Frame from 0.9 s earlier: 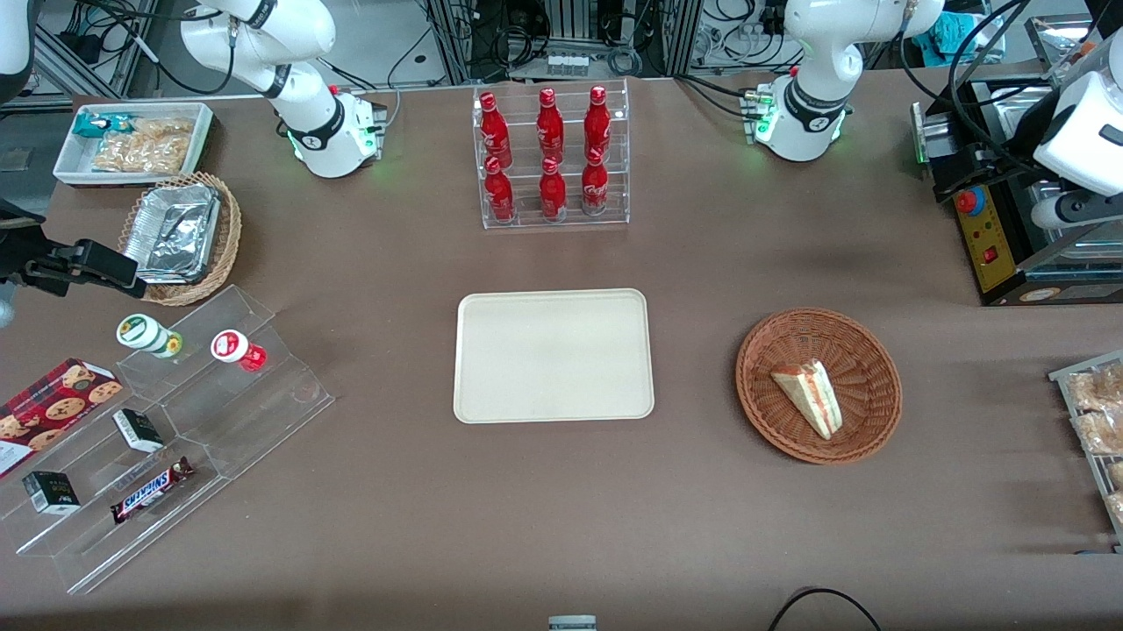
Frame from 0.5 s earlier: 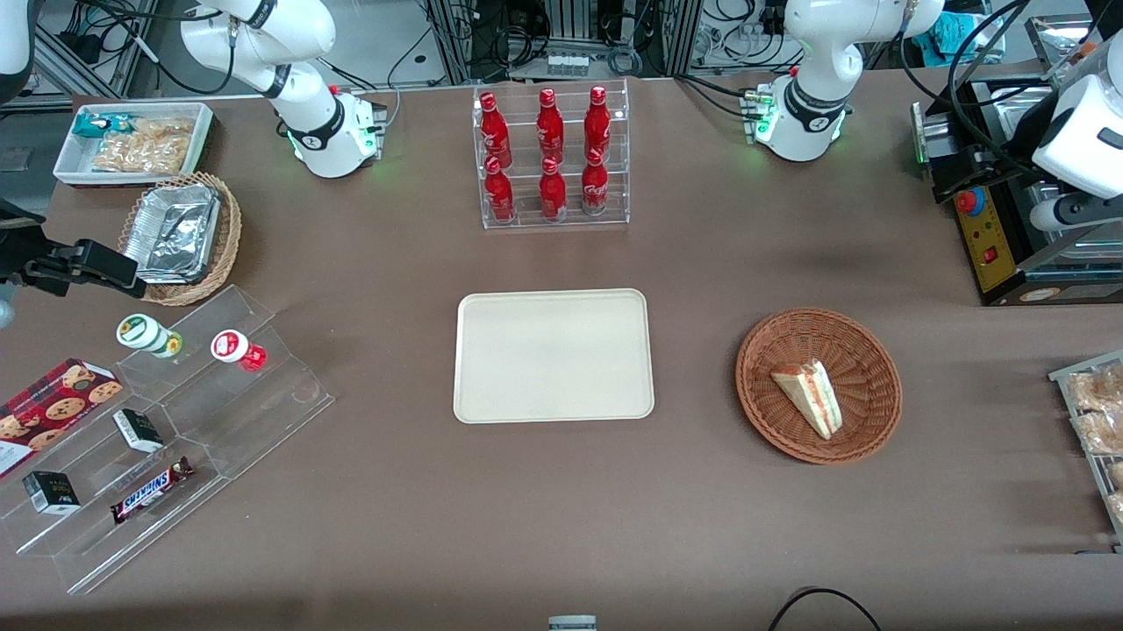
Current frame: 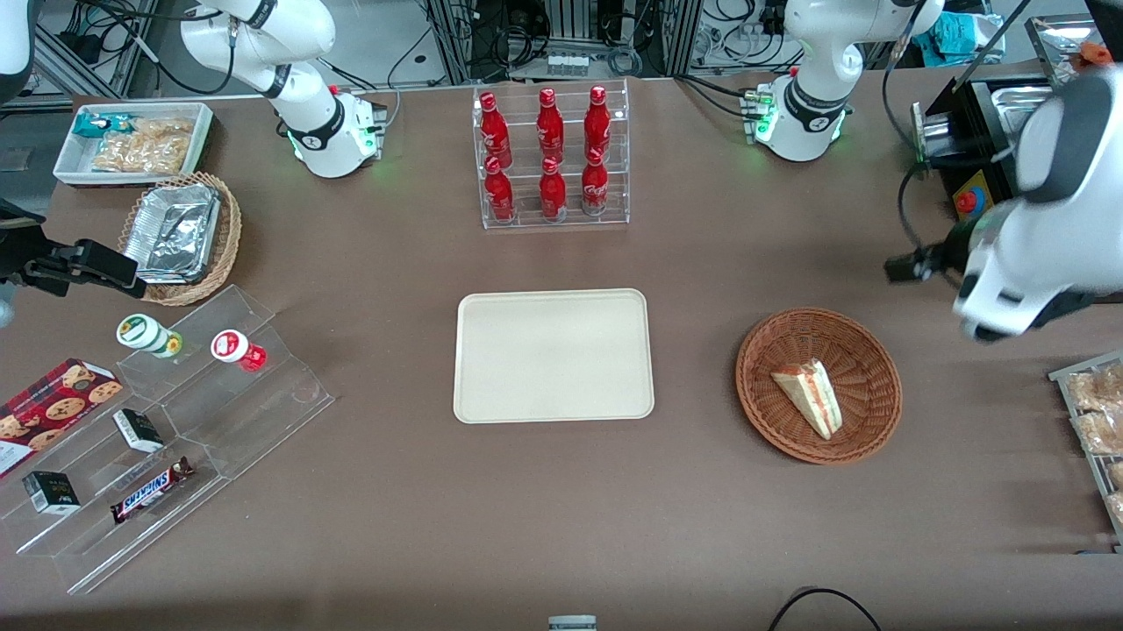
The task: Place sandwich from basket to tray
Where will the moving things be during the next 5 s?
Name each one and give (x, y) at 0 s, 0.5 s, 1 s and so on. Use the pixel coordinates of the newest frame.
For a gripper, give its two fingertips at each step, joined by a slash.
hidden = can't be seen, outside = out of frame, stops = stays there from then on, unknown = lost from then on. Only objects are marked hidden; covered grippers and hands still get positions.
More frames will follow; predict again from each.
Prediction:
wrapped triangular sandwich: (809, 396) (809, 396) (809, 396) (809, 396) (788, 368) (684, 346) (579, 343) (551, 342) stops
gripper: (896, 260)/(958, 235) (832, 362)/(876, 329) (804, 404)/(841, 371) (795, 397)/(824, 371) (808, 370)/(818, 362) (670, 315)/(679, 311) (566, 324)/(575, 323) (547, 324)/(555, 323) (545, 330)/(563, 330) (543, 312)/(592, 309) (717, 296)/(778, 293)

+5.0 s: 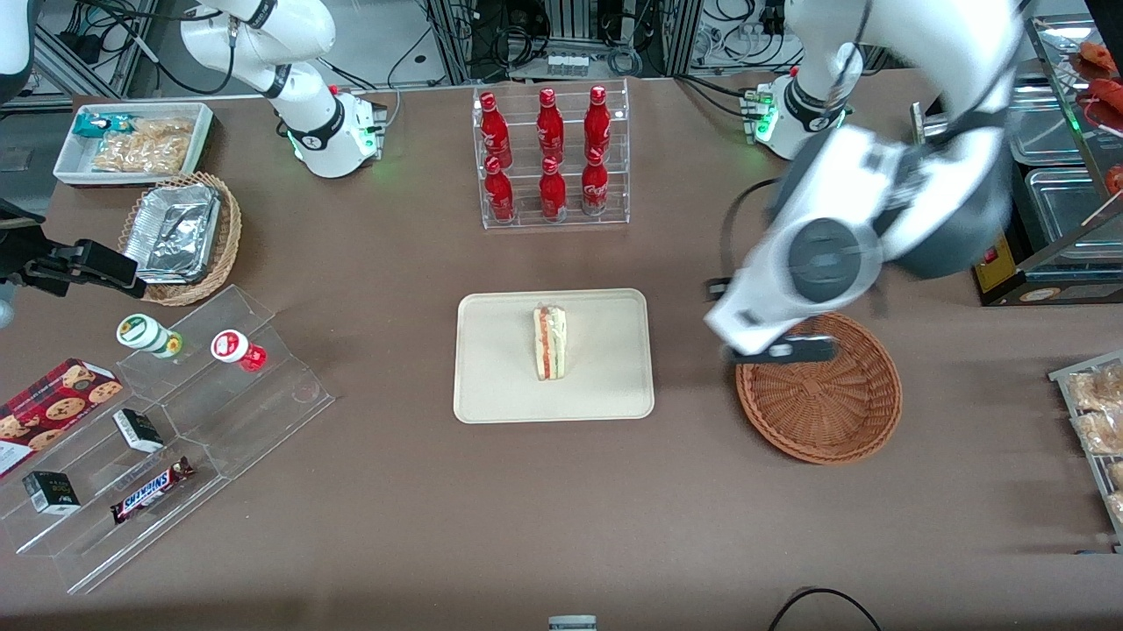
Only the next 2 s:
gripper: (717, 296)/(778, 293) (900, 238)/(973, 226) (918, 233)/(992, 218) (919, 233)/(993, 218) (934, 210)/(1009, 192)

